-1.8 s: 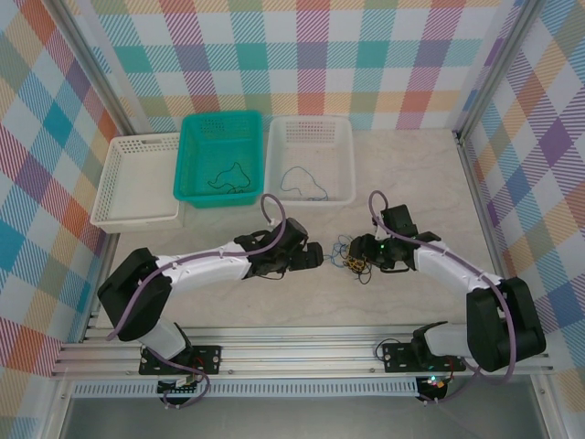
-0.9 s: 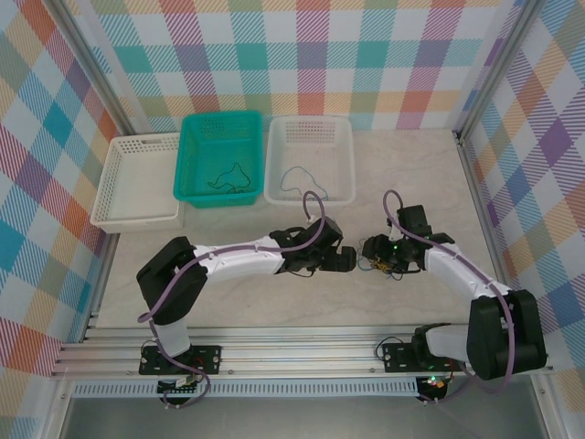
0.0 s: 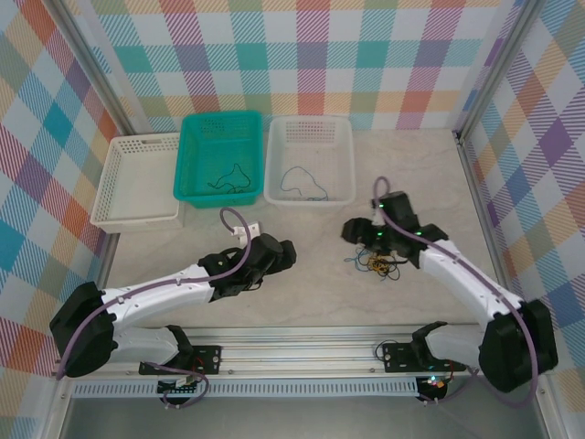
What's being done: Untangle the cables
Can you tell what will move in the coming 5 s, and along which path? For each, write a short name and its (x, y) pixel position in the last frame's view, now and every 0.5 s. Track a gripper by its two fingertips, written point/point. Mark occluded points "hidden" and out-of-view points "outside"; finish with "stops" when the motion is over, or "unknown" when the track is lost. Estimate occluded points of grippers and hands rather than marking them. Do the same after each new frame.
blue cable: (363, 259) (364, 256) (338, 259) (317, 268) (322, 265) (323, 257) (324, 249) (311, 243) (312, 243) (313, 240) (315, 232)
black cable: (384, 266) (384, 266) (357, 267) (336, 274) (343, 273) (347, 271) (351, 268) (326, 262) (314, 262) hidden (306, 266)
tangle of yellow and blue cables: (377, 263) (376, 262) (348, 262) (327, 268) (335, 267) (339, 263) (343, 259) (322, 259) (309, 262) (307, 262) (304, 262)
robot's left gripper: (256, 257)/(287, 248) (265, 260)/(296, 253) (285, 259)/(313, 258) (277, 261)/(303, 264) (287, 272)/(306, 281) (300, 273)/(301, 273) (286, 247)/(286, 247) (297, 237)/(297, 237) (308, 236)/(308, 236) (314, 232)/(315, 232) (315, 231)/(315, 231)
robot's right gripper: (342, 234)/(360, 241) (376, 262)/(390, 267) (353, 261)/(355, 262) (333, 269)/(335, 269) (342, 268)/(343, 269) (344, 266)/(346, 266) (355, 262)/(358, 263) (339, 239)/(359, 241) (319, 251)/(336, 241) (296, 257)/(313, 241) (291, 243)/(305, 236)

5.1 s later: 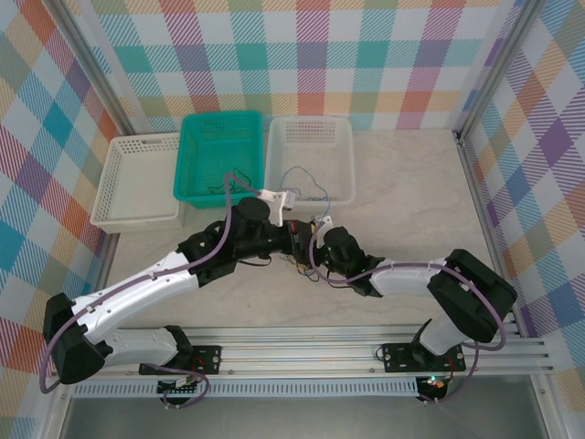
blue cable: (315, 230) (310, 249) (305, 268) (305, 274) (308, 271) (312, 268) (315, 259) hidden (193, 207) (219, 224) (261, 230)
black cable: (306, 266) (318, 269) (331, 271) (337, 271) (340, 268) (342, 265) (341, 263) (350, 272) (367, 278) (359, 273) (356, 273)
tangle of yellow and blue cables: (303, 262) (314, 263) (324, 265) (330, 265) (334, 264) (336, 262) (334, 262) (343, 270) (356, 271) (348, 273) (346, 274)
robot's left gripper: (314, 230)/(315, 230) (289, 214)/(289, 214) (258, 189)/(258, 189) (238, 201)/(244, 200) (285, 246)/(310, 253) (301, 266)/(321, 277) (305, 267)/(310, 270) (271, 243)/(272, 243) (210, 226)/(210, 225) (231, 229)/(232, 229) (261, 234)/(284, 232)
robot's right gripper: (294, 243)/(307, 238) (311, 244)/(320, 244) (325, 250)/(336, 250) (339, 254)/(349, 254) (332, 249)/(337, 248) (329, 247)/(333, 245) (329, 245)/(334, 243) (334, 250)/(340, 248) (366, 254)/(377, 256) (353, 252)/(357, 252) (338, 250)/(338, 250)

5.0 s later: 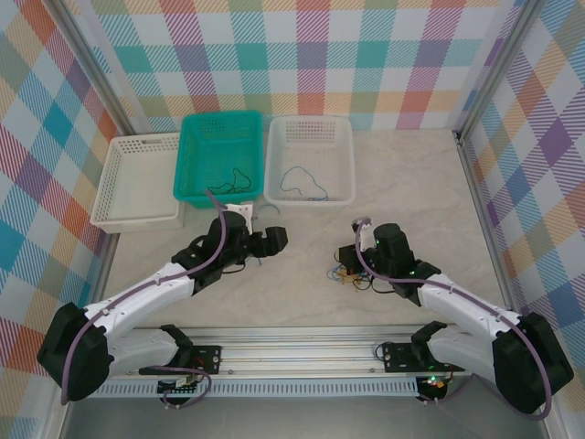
blue cable: (261, 230) (267, 213) (272, 196) (277, 178) (296, 171) (299, 174) stops
robot's left gripper: (261, 234)/(284, 232) (243, 243)/(271, 240) (259, 241)/(260, 241) (267, 183)/(268, 183) (294, 152)/(295, 152) (296, 182)/(327, 189) (290, 212)/(321, 217) (277, 215)/(309, 216) (275, 217)/(307, 216) (274, 219)/(307, 218) (281, 221)/(312, 221)
robot's right gripper: (338, 250)/(338, 250) (335, 243)/(354, 242) (344, 242)/(368, 242) (349, 239)/(379, 241) (354, 240)/(382, 243) (360, 251)/(388, 258) (366, 268)/(390, 283) (374, 274)/(383, 285) (374, 273)/(377, 277) (373, 273)/(376, 277) (369, 266)/(369, 266)

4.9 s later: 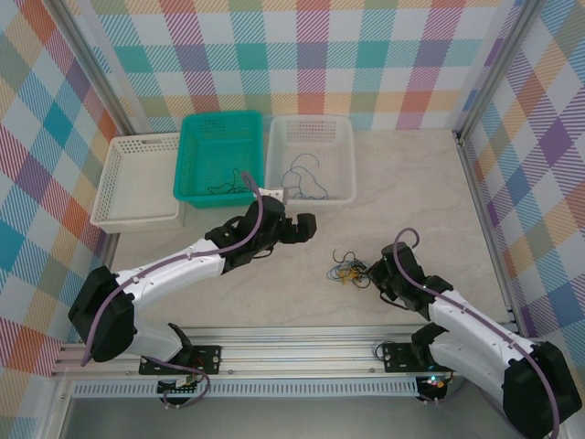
black cable: (354, 269) (339, 257) (328, 250) (323, 252) (321, 249) (329, 242) (344, 240) (359, 231) (382, 225) (477, 230) (486, 224)
tangle of yellow and blue cables: (347, 273) (334, 270) (326, 270) (322, 275) (315, 272) (316, 263) (319, 264) (317, 260) (312, 257) (289, 254) (291, 258)
robot's left gripper: (280, 220)/(311, 220) (288, 225)/(316, 230) (301, 227)/(324, 241) (316, 233)/(340, 251) (321, 229)/(337, 237) (321, 244)/(333, 249) (316, 252)/(330, 257) (311, 251)/(326, 255) (310, 251)/(313, 251) (277, 249)/(279, 249) (277, 250)/(284, 250)
robot's right gripper: (371, 271)/(371, 271) (352, 235)/(353, 235) (334, 234)/(334, 233) (327, 230)/(327, 230) (324, 224)/(325, 224) (337, 215)/(337, 215) (358, 204)/(358, 204) (386, 191)/(386, 191) (441, 194)/(441, 194) (516, 214)/(516, 214) (502, 206)/(502, 206)

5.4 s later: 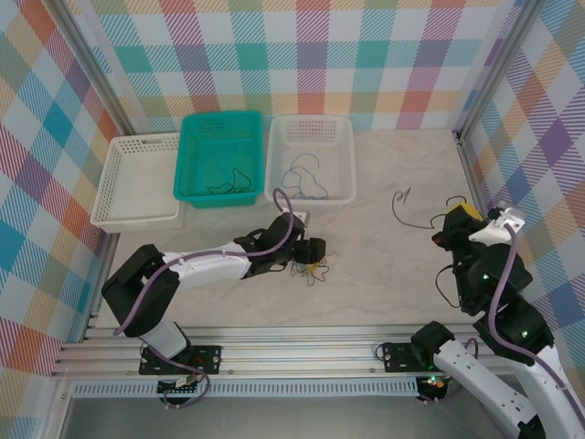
black cable: (423, 211) (428, 233) (400, 226) (373, 218) (344, 208) (315, 195) (285, 183) (238, 183) (180, 190) (122, 198) (123, 169)
robot's left gripper: (299, 242)/(320, 246) (295, 236)/(323, 244) (312, 235)/(332, 253) (338, 224)/(358, 254) (351, 239)/(351, 239) (326, 217)/(327, 218) (301, 204)/(302, 205) (262, 196)/(263, 196) (196, 199)/(197, 199) (151, 209)/(152, 208) (128, 163)/(129, 162)
robot's right gripper: (459, 201)/(459, 201) (445, 202)/(445, 202) (420, 200)/(420, 200) (379, 190)/(380, 190) (389, 193)/(389, 193) (400, 204)/(401, 204) (396, 204)/(407, 208) (377, 203)/(410, 213) (351, 216)/(383, 220) (340, 222)/(370, 228) (346, 220)/(378, 226)

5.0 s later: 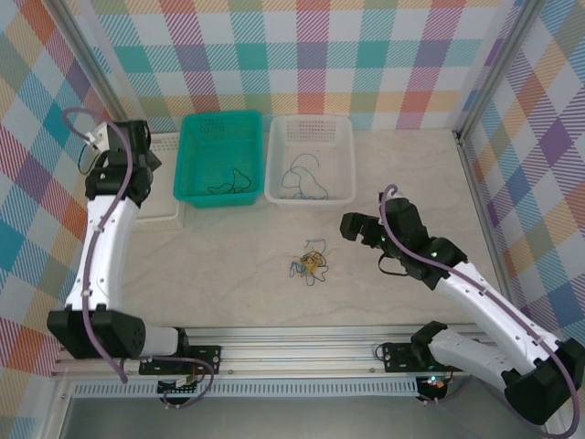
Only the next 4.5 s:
black cable: (123, 169) (135, 170) (149, 172) (161, 196) (163, 198) (163, 198) (165, 199) (165, 195) (160, 175) (195, 157)
robot's left gripper: (129, 162)/(129, 161) (140, 137)/(141, 136) (148, 143)/(154, 141) (136, 163)/(163, 148) (134, 164)/(162, 142) (152, 192)/(169, 175) (165, 203)/(176, 191) (167, 195)/(167, 194) (158, 136)/(158, 135) (215, 129)/(215, 129)
robot's right gripper: (346, 220)/(378, 226) (358, 219)/(390, 226) (359, 221)/(391, 227) (361, 224)/(394, 230) (355, 227)/(387, 233) stops

